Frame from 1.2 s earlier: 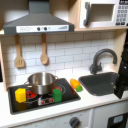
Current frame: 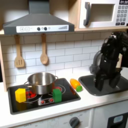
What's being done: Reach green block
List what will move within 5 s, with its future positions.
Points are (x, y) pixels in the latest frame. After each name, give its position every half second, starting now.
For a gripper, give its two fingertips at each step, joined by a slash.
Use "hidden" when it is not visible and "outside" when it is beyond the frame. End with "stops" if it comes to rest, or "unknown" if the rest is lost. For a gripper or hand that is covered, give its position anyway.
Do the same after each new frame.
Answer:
gripper: (99, 89)/(111, 86) (85, 85)/(96, 82) (74, 81)/(84, 79) (62, 79)/(73, 77) (55, 80)/(65, 78) (53, 83)/(63, 80) (52, 86)/(63, 83) (49, 90)/(59, 87) (50, 92)/(60, 89) (51, 95)/(61, 92) (52, 97)/(62, 94)

